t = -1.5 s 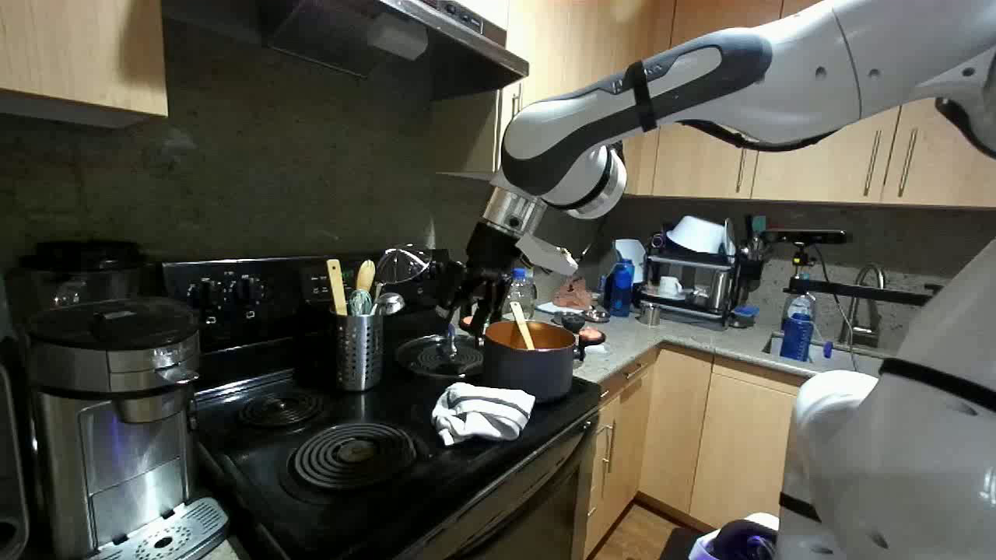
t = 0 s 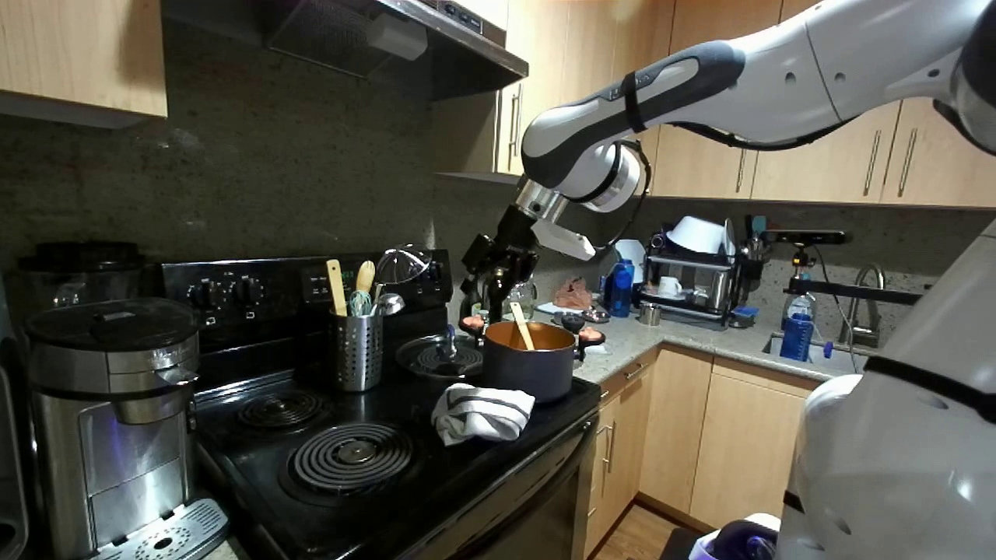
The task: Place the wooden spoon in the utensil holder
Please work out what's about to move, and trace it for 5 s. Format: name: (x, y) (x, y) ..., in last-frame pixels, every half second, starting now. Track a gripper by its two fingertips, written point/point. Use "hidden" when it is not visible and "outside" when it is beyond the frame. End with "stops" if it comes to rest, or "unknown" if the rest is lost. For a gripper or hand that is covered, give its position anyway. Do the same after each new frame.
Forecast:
gripper: (499, 296)/(466, 291) (513, 288)/(480, 282) (516, 294)/(483, 288) (535, 285)/(502, 276) (546, 292)/(512, 281) (544, 296)/(511, 285) (541, 295)/(509, 284) (539, 302)/(508, 292) (535, 304)/(506, 295) (529, 310)/(500, 303) (528, 316)/(500, 311)

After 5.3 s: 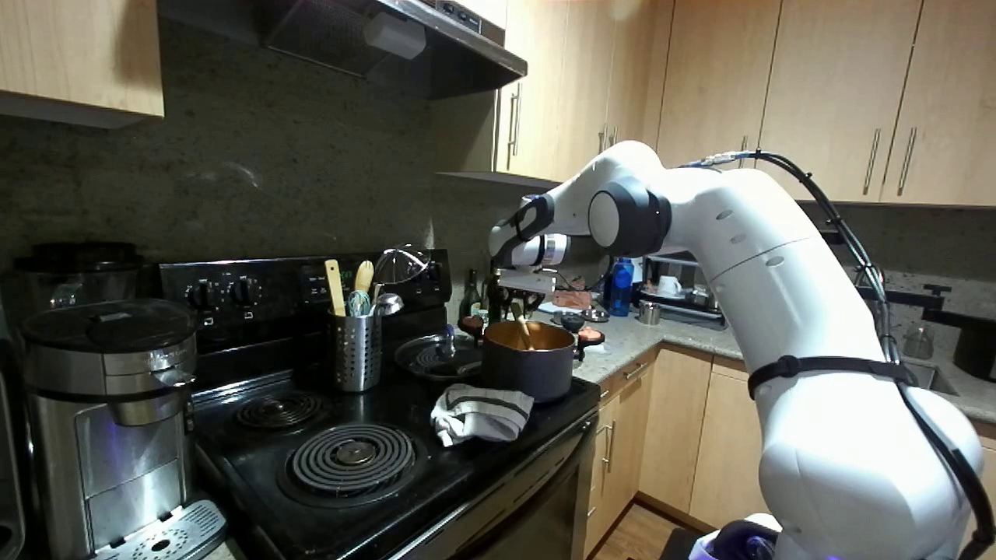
wooden slotted spoon: (528, 341) (508, 335) (503, 323) (499, 315) (515, 329) (546, 344) stops
gripper: (523, 319)/(507, 316) (512, 311)/(510, 311) (508, 294)/(506, 294) (509, 274)/(507, 274) (506, 256)/(504, 255) (508, 252)/(504, 251) (547, 279)/(525, 274) (583, 293)/(550, 287) (588, 317)/(554, 311) (589, 326)/(555, 320) (583, 326)/(550, 316)

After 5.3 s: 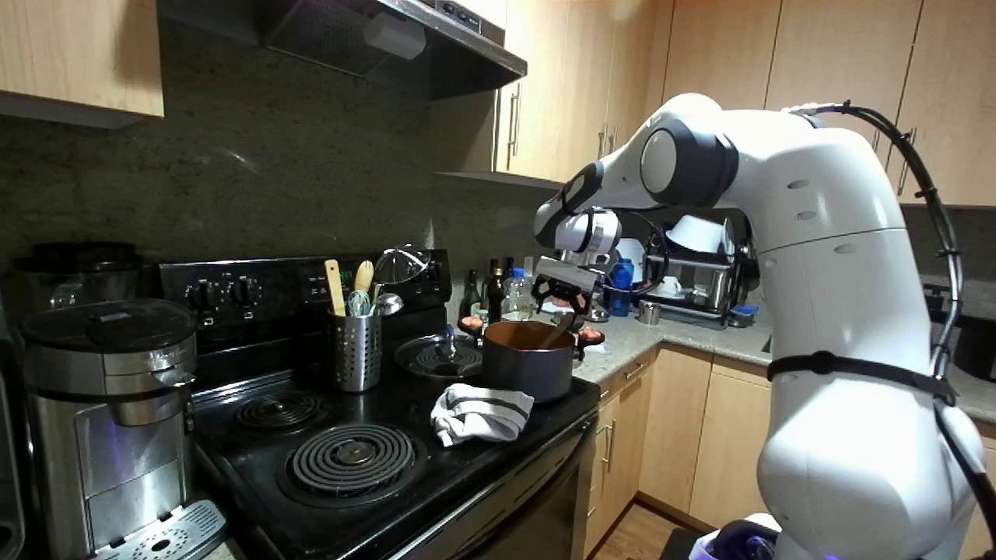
wooden slotted spoon: (546, 344) (543, 342) (543, 342) (539, 341) (533, 335) (525, 322) (508, 304) (489, 285) (467, 274) (456, 270) (448, 268)
gripper: (572, 324)/(541, 312) (569, 322)/(539, 310) (574, 320)/(546, 305) (566, 323)/(546, 314) (556, 318)/(547, 314) (549, 304)/(541, 299) (542, 276)/(533, 271) (527, 245)/(519, 240) (509, 234)/(500, 227) (495, 229)/(487, 222) (495, 229)/(486, 222)

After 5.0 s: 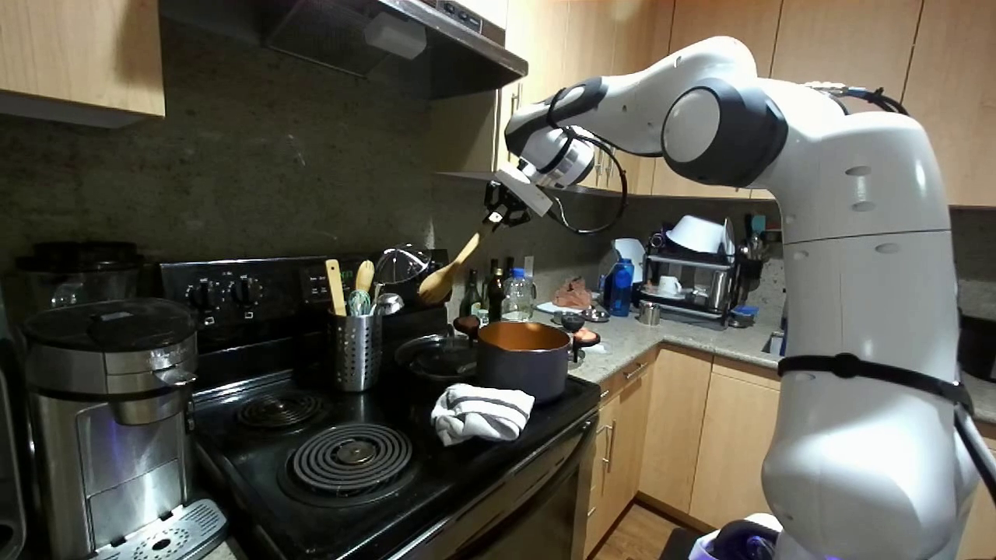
wooden slotted spoon: (448, 268) (442, 257) (414, 219) (398, 214) (389, 224) (395, 241) (397, 258) (395, 260) (389, 256) (384, 253) (378, 250)
gripper: (495, 229)/(486, 222) (489, 221)/(481, 214) (467, 182)/(460, 173) (444, 174)/(437, 166) (432, 177)/(424, 169) (435, 191)/(427, 185) (437, 210)/(429, 203) (435, 212)/(427, 206) (426, 205)/(417, 199) (417, 200)/(409, 194) (408, 193)/(399, 189)

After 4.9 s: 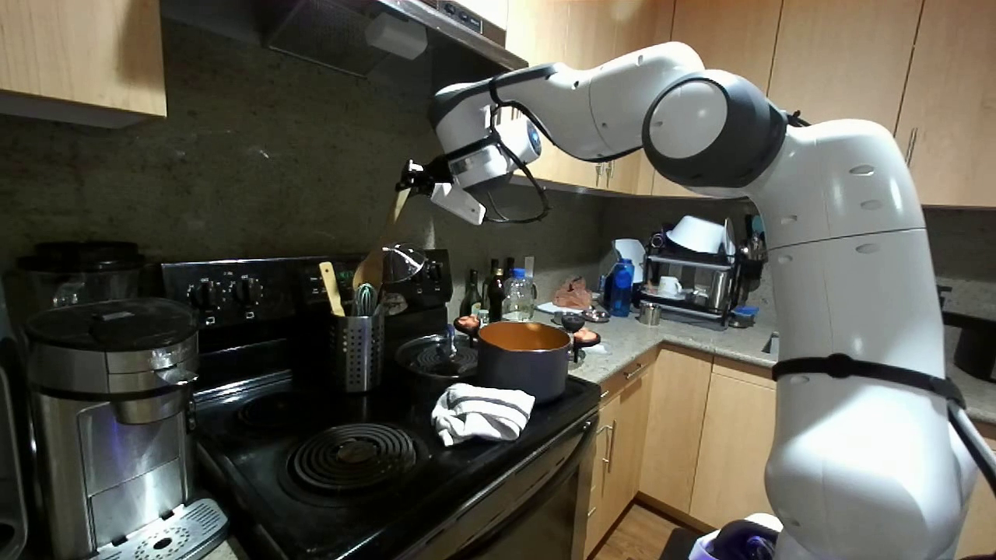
wooden slotted spoon: (378, 250) (377, 250) (378, 240) (380, 231) (382, 221) (384, 222) (384, 224) (384, 240) (384, 248) stops
gripper: (409, 194)/(400, 189) (406, 193)/(397, 189) (408, 181)/(399, 177) (411, 175)/(402, 171) (413, 161)/(404, 156) (414, 166)/(405, 161) (415, 168)/(406, 163) (416, 181)/(407, 176) (413, 188)/(404, 182) (404, 182)/(395, 177) (405, 199)/(396, 195)

